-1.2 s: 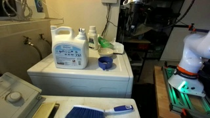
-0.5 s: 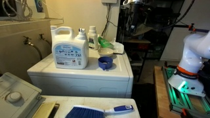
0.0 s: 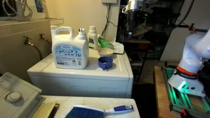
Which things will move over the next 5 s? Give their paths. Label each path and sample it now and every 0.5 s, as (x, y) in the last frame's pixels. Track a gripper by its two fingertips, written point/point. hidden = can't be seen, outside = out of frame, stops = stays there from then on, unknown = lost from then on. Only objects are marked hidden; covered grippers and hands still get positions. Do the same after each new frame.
blue measuring cup: (105, 63) (105, 63) (105, 63) (104, 63) (103, 63) (104, 63) (105, 62) (114, 52) (121, 42) (119, 38) (113, 35)
gripper: (130, 39)/(130, 39) (123, 48)/(121, 50) (119, 55)/(116, 58) (115, 56)/(111, 60) (113, 57)/(108, 60) (110, 61)/(108, 62) (109, 61)/(109, 61) (118, 50)/(118, 50) (122, 36)/(122, 36) (121, 32)/(121, 32) (112, 29)/(112, 30)

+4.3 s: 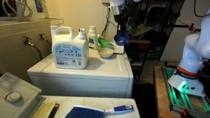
blue measuring cup: (121, 39) (116, 36) (110, 34) (107, 37) (106, 44) (108, 39) (110, 34) (108, 42) (106, 49) (107, 59) (105, 63)
gripper: (123, 35)/(123, 35) (116, 31)/(116, 31) (109, 27)/(109, 27) (107, 24)/(107, 25) (104, 24)/(104, 25) (106, 26)/(106, 27) (109, 27)/(110, 27) (109, 30)/(109, 31) (107, 43)/(107, 43) (109, 54)/(109, 55) (109, 59)/(109, 60)

